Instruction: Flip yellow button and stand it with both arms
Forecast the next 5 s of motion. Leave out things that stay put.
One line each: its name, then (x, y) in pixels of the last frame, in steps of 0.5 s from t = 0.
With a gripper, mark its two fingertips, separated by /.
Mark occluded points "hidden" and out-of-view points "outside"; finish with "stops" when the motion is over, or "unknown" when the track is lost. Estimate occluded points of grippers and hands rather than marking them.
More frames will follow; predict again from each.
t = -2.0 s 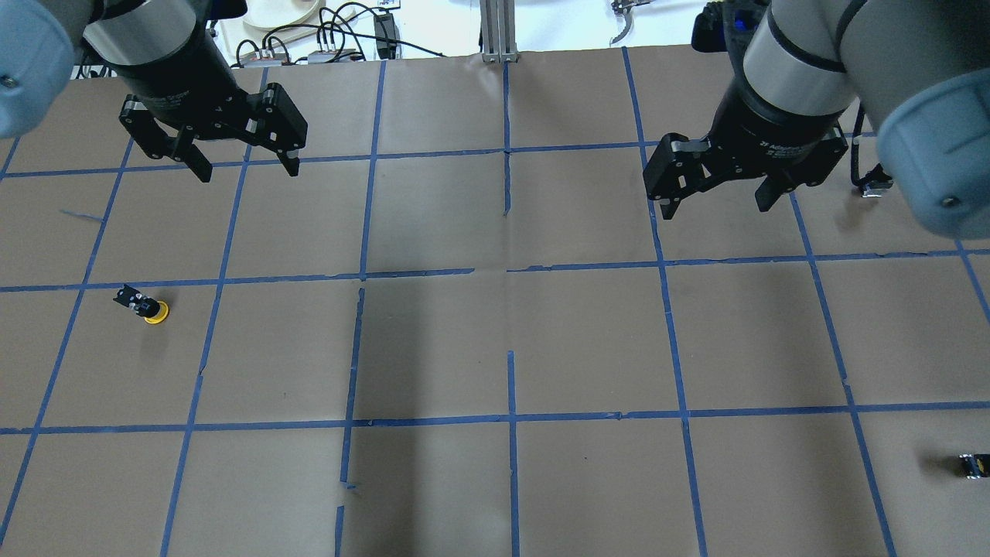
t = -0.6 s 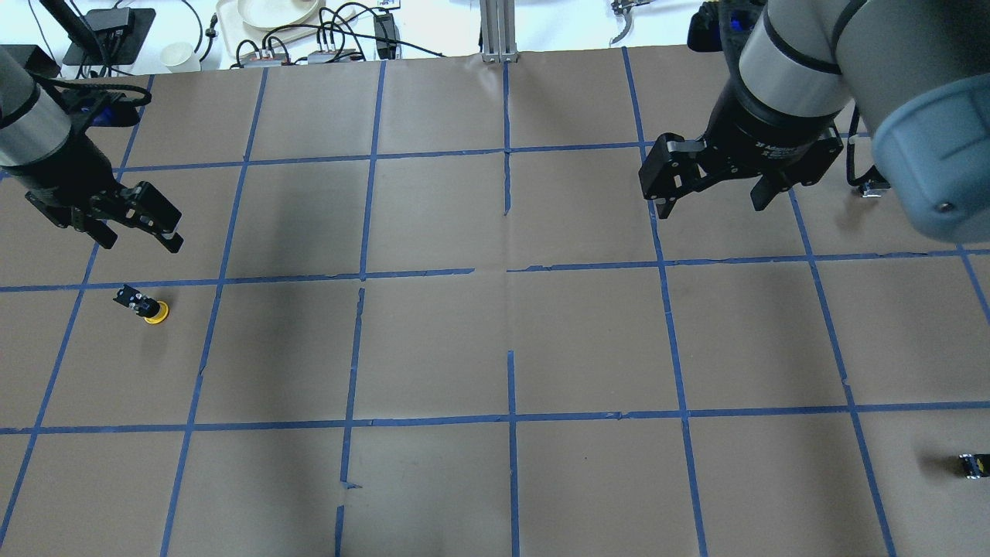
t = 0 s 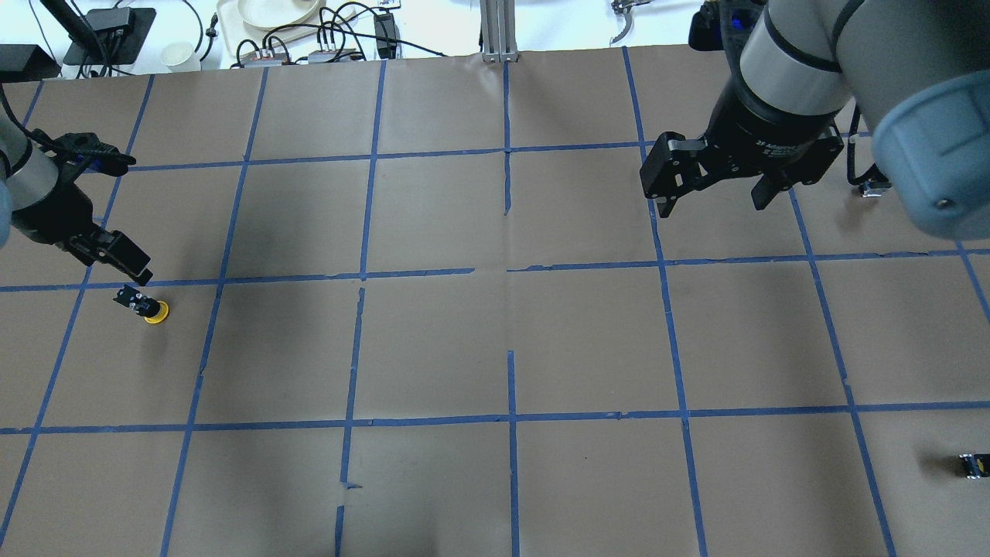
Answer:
yellow push button: (142, 305) (142, 305) (142, 305) (152, 302) (175, 294) (258, 265) (368, 215) (454, 162) (537, 147) (553, 141) (569, 135)
robot's left gripper: (92, 263)/(139, 284) (103, 272)/(142, 294) (119, 279)/(151, 301) (130, 286)/(147, 299) (143, 279)/(157, 288) (249, 262)/(259, 260) (366, 204)/(369, 188) (462, 151)/(461, 129) (520, 152)/(517, 128) (541, 150)/(538, 125) (555, 144)/(551, 119)
robot's right gripper: (665, 210)/(752, 204) (667, 211)/(754, 204) (668, 210)/(756, 204) (669, 209)/(756, 204) (671, 208)/(759, 202) (705, 185)/(795, 184) (756, 150)/(843, 165) (752, 139)/(818, 186) (712, 63)/(734, 161) (690, 68)/(701, 169) (612, 98)/(629, 199)

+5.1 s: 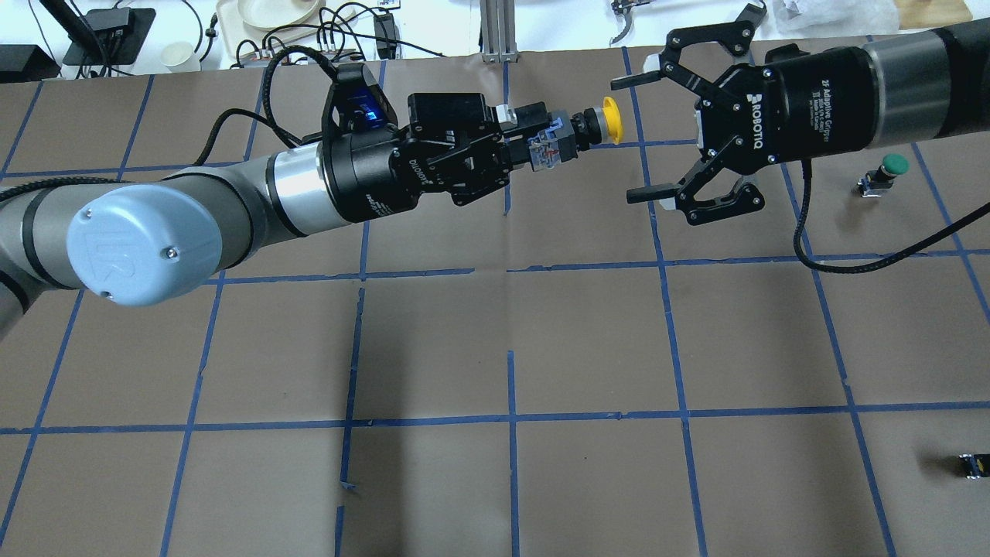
yellow push button: (574, 133) (574, 132) (574, 131) (574, 130) (574, 129) (610, 153) (660, 188) (730, 237) (800, 266) (881, 280) (922, 287)
robot's left gripper: (555, 142)/(551, 117) (555, 139)/(551, 113) (555, 138)/(551, 112) (555, 137)/(551, 111) (555, 142)/(550, 110) (542, 156)/(529, 77) (507, 182)/(506, 110) (461, 213)/(486, 163) (379, 222)/(428, 194) (309, 217)/(372, 192) (256, 190)/(326, 170)
robot's right gripper: (608, 91)/(623, 194) (606, 75)/(621, 176) (604, 69)/(619, 166) (596, 95)/(604, 145) (596, 96)/(604, 142) (608, 96)/(617, 140) (665, 143)/(687, 169) (738, 232)/(764, 232) (814, 262)/(831, 243) (907, 287)/(909, 262) (947, 295)/(933, 269)

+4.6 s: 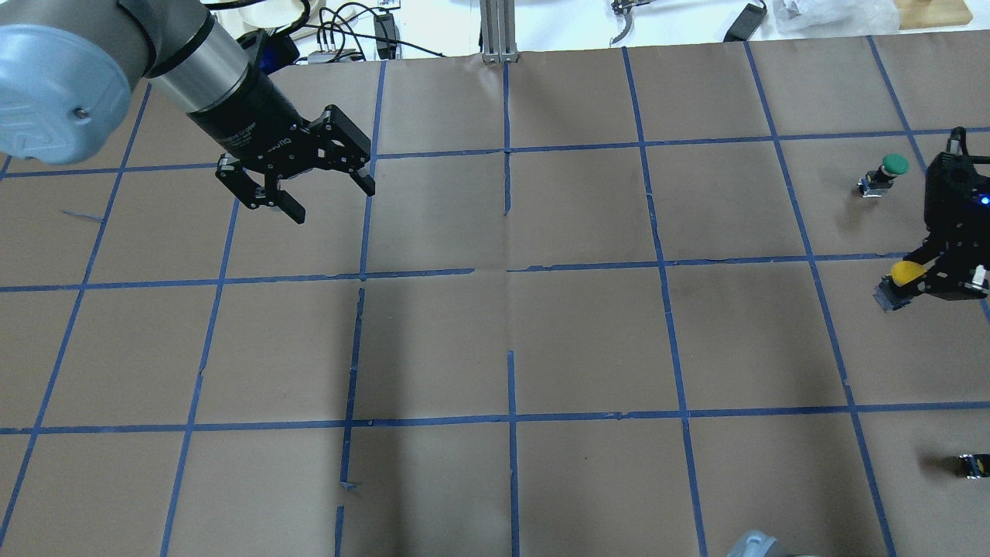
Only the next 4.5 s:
yellow push button: (899, 285) (926, 287) (939, 299) (947, 310) (940, 316) stops
robot's left gripper: (302, 215)/(366, 190) (251, 186)/(323, 166) (222, 168)/(299, 152) (242, 166)/(317, 148) (239, 178)/(315, 170) (231, 177)/(307, 175) (227, 174)/(304, 172) (228, 172)/(305, 170) (227, 169)/(304, 168) (225, 161)/(302, 162)
robot's right gripper: (918, 290)/(918, 265) (947, 297)/(931, 271) (965, 317)/(937, 298) (978, 310)/(951, 292) (973, 315)/(944, 296) outside/(945, 265) outside/(927, 195) (899, 236)/(849, 181) (741, 215)/(744, 157) (681, 169)/(739, 130)

